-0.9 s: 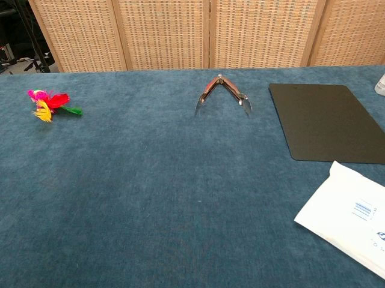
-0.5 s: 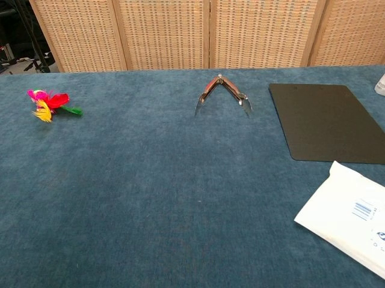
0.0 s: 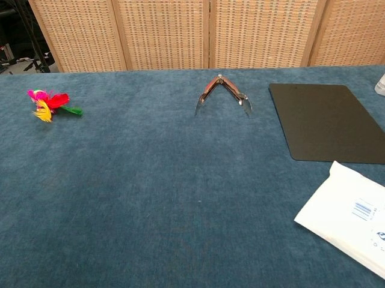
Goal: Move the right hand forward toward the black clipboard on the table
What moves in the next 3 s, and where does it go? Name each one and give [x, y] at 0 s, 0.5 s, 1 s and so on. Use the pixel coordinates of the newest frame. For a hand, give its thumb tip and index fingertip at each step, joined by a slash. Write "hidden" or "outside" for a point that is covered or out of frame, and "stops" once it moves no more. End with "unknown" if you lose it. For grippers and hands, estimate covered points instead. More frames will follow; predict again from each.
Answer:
right robot hand: outside outside outside outside [384, 112]/[352, 76] [369, 127]/[342, 102] [363, 137]/[338, 117]

